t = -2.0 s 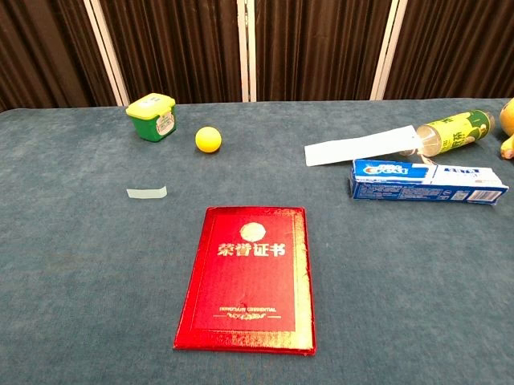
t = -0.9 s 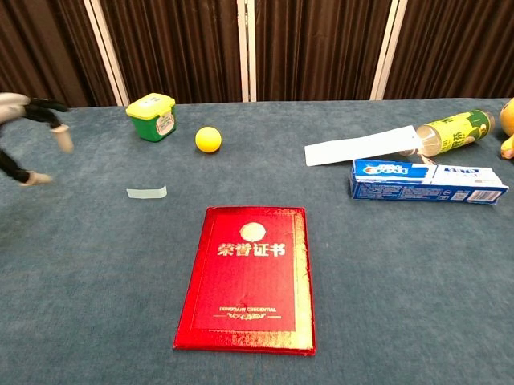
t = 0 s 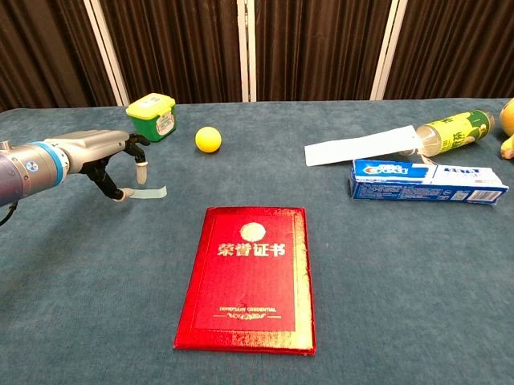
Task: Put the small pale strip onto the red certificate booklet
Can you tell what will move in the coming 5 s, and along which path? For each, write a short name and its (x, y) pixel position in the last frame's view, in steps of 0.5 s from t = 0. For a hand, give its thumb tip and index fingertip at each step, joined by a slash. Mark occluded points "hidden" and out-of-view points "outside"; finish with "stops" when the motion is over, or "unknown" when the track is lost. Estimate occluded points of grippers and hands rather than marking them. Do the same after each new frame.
small pale strip: (147, 193) (147, 193) (166, 194) (212, 190) (247, 216) (257, 237) stops
left robot hand: (133, 192)/(141, 182) (137, 197)/(142, 192) (160, 194)/(163, 191) (204, 188)/(208, 186) (233, 220)/(246, 208) (225, 253)/(260, 214) (140, 190)/(187, 102) (47, 136)/(80, 29) outside outside outside
right robot hand: outside outside outside outside outside outside outside outside (410, 156)/(361, 168) (319, 186)/(288, 210) (288, 210)/(265, 231)

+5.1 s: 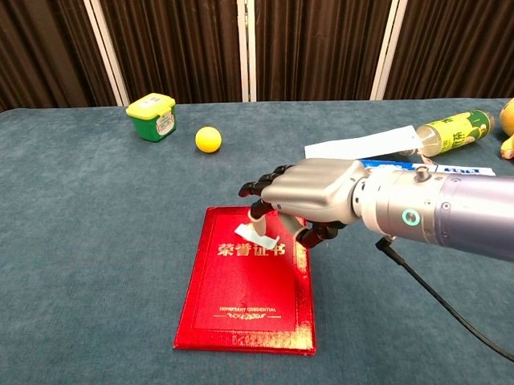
red certificate booklet: (248, 278) (248, 278) (248, 278) (248, 278) (247, 279) (247, 279) (247, 279) (247, 280) (246, 281) (241, 286) (241, 286)
right robot hand: (282, 214)/(261, 235) (287, 220)/(270, 241) (302, 227)/(284, 247) (297, 229)/(282, 248) (290, 230)/(277, 249) (291, 230)/(279, 250) (289, 231)/(278, 250) (287, 232)/(277, 250) (286, 227)/(276, 245) (284, 220)/(271, 237) (339, 146)/(301, 157)

